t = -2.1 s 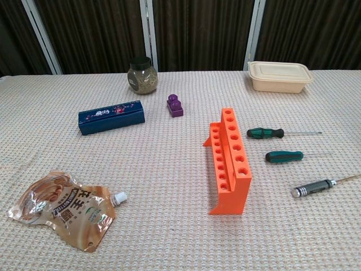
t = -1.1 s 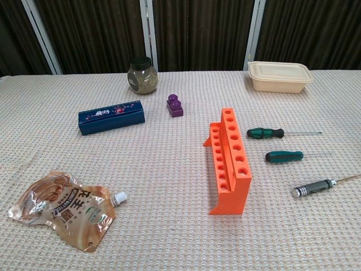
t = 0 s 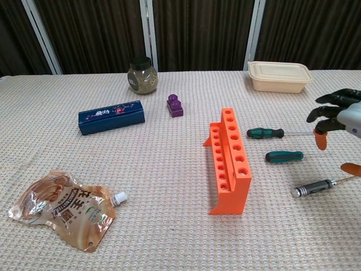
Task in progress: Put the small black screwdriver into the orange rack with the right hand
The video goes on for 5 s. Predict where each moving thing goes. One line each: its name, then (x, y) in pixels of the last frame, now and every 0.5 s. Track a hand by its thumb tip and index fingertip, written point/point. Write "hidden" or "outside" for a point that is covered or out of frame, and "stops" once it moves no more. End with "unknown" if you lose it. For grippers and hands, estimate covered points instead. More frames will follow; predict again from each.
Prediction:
small black screwdriver: (323, 186) (323, 186) (323, 186) (322, 185) (318, 183) (311, 165) (306, 137) (299, 91) (291, 84) (277, 95) (266, 105)
right robot hand: (342, 167)/(322, 149) (324, 189)/(304, 174) (316, 195)/(298, 182) (314, 195)/(299, 184) (315, 197)/(304, 188) (312, 174)/(303, 162) (311, 136)/(307, 120) (310, 76)/(306, 62) (303, 65)/(298, 51) (285, 78)/(281, 63) (273, 90)/(269, 76)

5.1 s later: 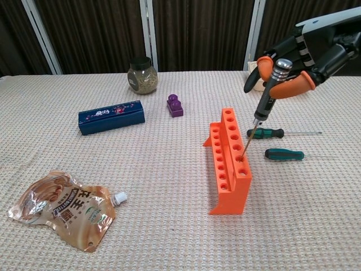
small black screwdriver: (265, 107) (258, 120) (250, 129) (241, 131) (238, 135) (236, 142) (234, 146) (235, 147) (236, 147) (232, 147) (223, 147)
right robot hand: (271, 93)/(267, 79) (264, 107)/(259, 93) (253, 117)/(248, 103) (241, 119)/(237, 105) (237, 123)/(233, 110) (234, 132)/(230, 117) (229, 136)/(226, 122) (229, 138)/(225, 124) (228, 139)/(224, 125) (229, 136)/(221, 122) (236, 127)/(221, 116)

